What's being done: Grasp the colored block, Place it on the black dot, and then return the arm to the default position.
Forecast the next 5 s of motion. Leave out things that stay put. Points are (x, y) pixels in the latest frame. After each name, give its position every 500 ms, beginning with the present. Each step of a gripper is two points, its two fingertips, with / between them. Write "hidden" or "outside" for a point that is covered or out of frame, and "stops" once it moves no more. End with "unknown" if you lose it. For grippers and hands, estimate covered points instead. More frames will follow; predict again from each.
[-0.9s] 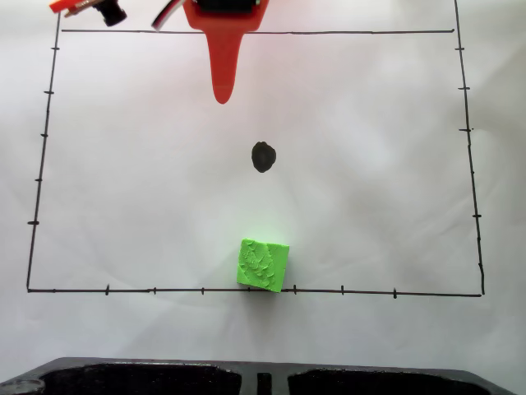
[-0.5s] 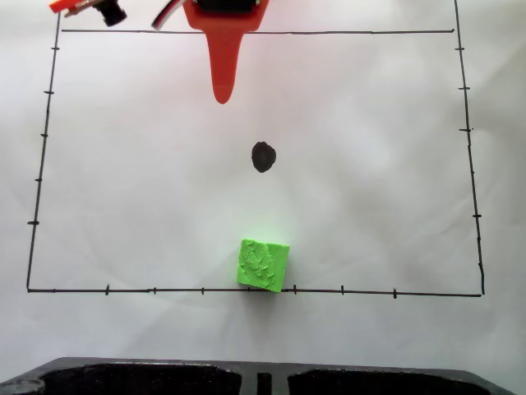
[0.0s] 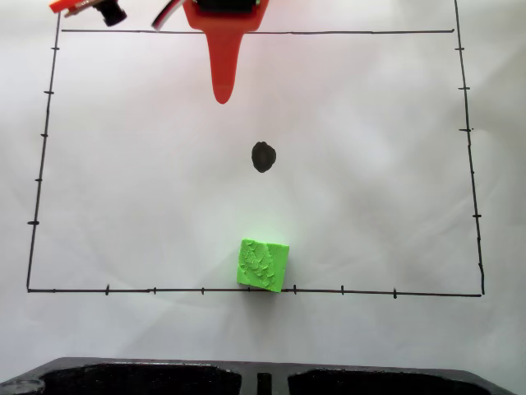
green block: (263, 265) (263, 265) (263, 265) (263, 265) (263, 265) (263, 265) (263, 265) hidden hidden (270, 207) (262, 152)
gripper: (222, 111)/(222, 111) (218, 111)/(218, 111) (233, 140)/(232, 141) (250, 194)/(227, 236) (262, 211)/(233, 268) (262, 223)/(236, 284) (263, 237)/(239, 298) (276, 249)/(256, 305) (277, 253)/(267, 279) (283, 204)/(274, 231) (272, 144)/(268, 170)

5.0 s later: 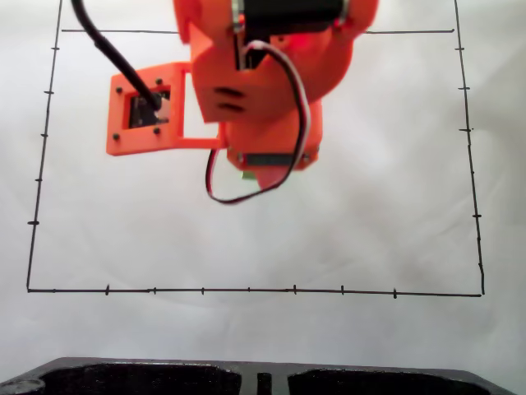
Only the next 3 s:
green block: (262, 152) (246, 141) (246, 148) stops
gripper: (272, 144)/(268, 170) (257, 130)/(254, 156) (255, 130)/(251, 183) (258, 87)/(255, 171) (235, 30)/(242, 107) (223, 34)/(223, 39) (218, 63)/(218, 63)

